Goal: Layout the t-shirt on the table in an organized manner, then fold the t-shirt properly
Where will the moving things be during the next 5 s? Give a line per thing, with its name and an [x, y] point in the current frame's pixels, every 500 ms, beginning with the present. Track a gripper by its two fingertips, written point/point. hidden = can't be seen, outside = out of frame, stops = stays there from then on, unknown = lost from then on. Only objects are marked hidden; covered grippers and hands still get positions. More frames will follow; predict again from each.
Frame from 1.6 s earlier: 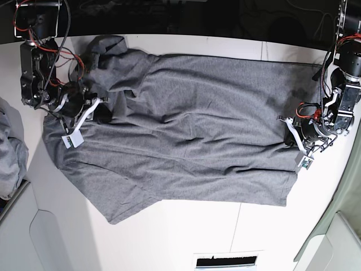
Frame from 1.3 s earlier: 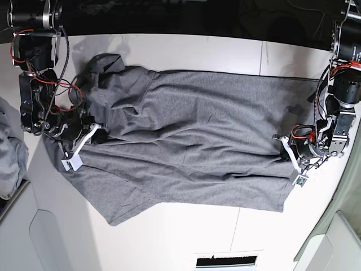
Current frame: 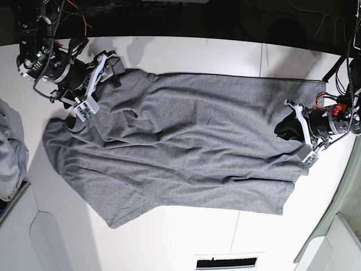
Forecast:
grey t-shirt: [177, 142] [177, 141] [176, 140] [176, 139] [175, 137] [175, 135] [175, 135] [174, 134] [174, 131] [177, 126] [178, 124]
robot's left gripper: [275, 136]/[270, 132] [275, 128]/[270, 124] [274, 124]/[269, 120] [284, 117]/[279, 114] [286, 118]/[281, 114] [289, 118]/[284, 114] [289, 118]/[284, 115] [289, 118]/[284, 115] [291, 118]/[286, 115] [306, 119]/[301, 115] [302, 123]/[297, 120]
robot's right gripper: [119, 92]/[98, 104] [110, 103]/[88, 115] [94, 97]/[93, 97] [122, 89]/[121, 90] [140, 67]/[123, 80] [111, 104]/[93, 112] [107, 78]/[90, 84] [134, 70]/[133, 70] [184, 35]/[169, 49] [160, 84]/[141, 97] [120, 109]/[120, 109]

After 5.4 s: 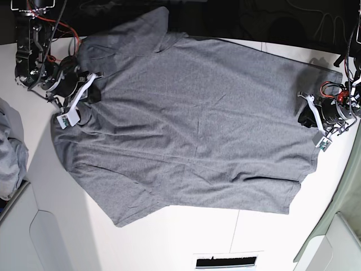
grey t-shirt: [179, 124] [179, 122] [178, 123] [178, 123] [178, 123] [178, 123] [179, 123] [179, 124] [178, 129] [177, 134] [177, 133]
robot's left gripper: [299, 126]/[294, 122] [296, 126]/[291, 122] [302, 130]/[297, 127] [317, 113]/[309, 110] [326, 88]/[315, 85] [325, 75]/[314, 72] [322, 71]/[310, 66] [323, 80]/[322, 80] [336, 99]/[335, 99] [345, 111]/[344, 110] [344, 94]/[344, 94]
robot's right gripper: [100, 104]/[100, 104] [80, 133]/[80, 133] [75, 142]/[75, 142] [49, 84]/[46, 84] [69, 55]/[56, 55] [96, 53]/[84, 55] [100, 53]/[90, 55] [98, 58]/[97, 58] [98, 67]/[98, 68] [101, 71]/[100, 71] [86, 72]/[86, 72]

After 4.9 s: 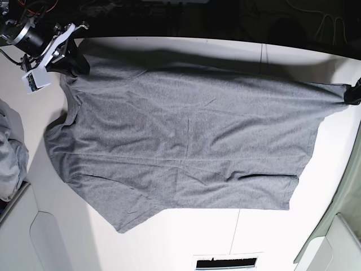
grey t-shirt: [176, 136] [178, 129] [171, 148] [171, 149] [170, 149] [170, 149] [170, 149] [171, 149] [172, 134] [166, 117] [166, 116]
robot's left gripper: [345, 102]/[345, 102] [344, 85]/[343, 85] [327, 122]/[326, 122] [308, 133]/[308, 133] [322, 128]/[315, 127] [320, 123]/[308, 122] [313, 123]/[300, 121] [309, 121]/[308, 121] [311, 96]/[310, 96] [306, 80]/[305, 79] [308, 77]/[302, 74]
robot's right gripper: [86, 77]/[85, 77] [89, 63]/[88, 63] [75, 111]/[74, 111] [72, 135]/[71, 135] [70, 127]/[56, 127] [58, 98]/[41, 95] [88, 93]/[72, 91] [90, 92]/[88, 92] [76, 72]/[74, 72] [63, 53]/[61, 53] [63, 54]/[55, 55]

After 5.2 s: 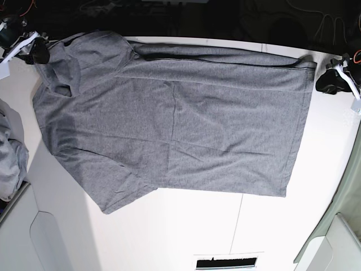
grey t-shirt: [166, 116] [166, 115] [167, 113] [167, 113] [168, 113] [167, 106] [165, 96] stops
robot's left gripper: [322, 93]/[313, 90] [330, 118]/[320, 115] [309, 153]/[297, 147] [295, 160]/[284, 161] [284, 161]/[283, 161] [306, 159]/[306, 159] [298, 125]/[298, 125] [296, 121]/[295, 121] [317, 137]/[306, 132] [299, 147]/[287, 146] [286, 147]/[285, 147]
robot's right gripper: [45, 64]/[37, 64] [20, 122]/[5, 120] [49, 147]/[36, 143] [53, 143]/[40, 139] [57, 142]/[50, 140] [43, 138]/[43, 138] [45, 108]/[36, 108] [43, 156]/[30, 155] [69, 145]/[56, 144] [85, 148]/[73, 146] [91, 147]/[90, 147]

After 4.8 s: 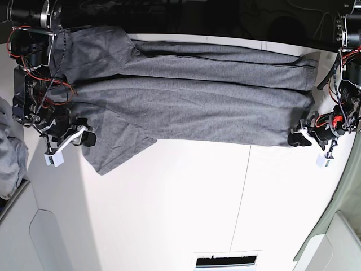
grey t-shirt: [166, 94] [168, 97] [172, 81] [170, 76] [169, 74] [169, 74] [169, 74] [167, 74] [165, 73] [180, 78] [180, 78]
robot's left gripper: [292, 146]/[286, 146] [302, 152]/[301, 152] [316, 130]/[315, 130] [314, 108]/[311, 107] [329, 116]/[322, 115] [322, 98]/[311, 97] [318, 97]/[307, 96] [303, 92]/[293, 92] [293, 84]/[291, 84] [324, 118]/[322, 117] [279, 124]/[277, 122]
robot's right gripper: [93, 147]/[85, 146] [89, 155]/[89, 155] [88, 107]/[87, 107] [93, 69]/[92, 70] [103, 83]/[84, 93] [92, 83]/[92, 83] [95, 81]/[95, 81] [95, 81]/[95, 81] [95, 84]/[95, 84] [96, 111]/[96, 111] [95, 113]/[95, 113]

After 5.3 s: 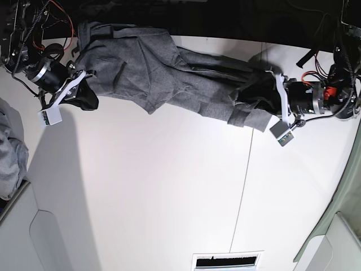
grey t-shirt: [169, 75] [167, 75] [168, 75] [171, 78] [145, 89] [143, 102] [166, 106] [172, 101] [173, 99] [175, 95] [177, 92]
robot's left gripper: [240, 101]/[238, 98] [220, 105]/[211, 93] [187, 92]/[180, 78] [251, 136]/[241, 127] [284, 113]/[274, 108] [244, 99]/[233, 96] [228, 92]/[217, 87] [240, 99]/[230, 95] [209, 104]/[209, 103] [184, 71]/[184, 71] [212, 119]/[211, 119]
robot's right gripper: [95, 113]/[95, 113] [51, 114]/[39, 113] [81, 73]/[65, 72] [119, 73]/[108, 72] [74, 99]/[72, 99] [86, 123]/[85, 123] [191, 113]/[176, 119] [245, 123]/[232, 133] [150, 184]/[150, 184] [159, 144]/[159, 145] [163, 110]/[163, 110]

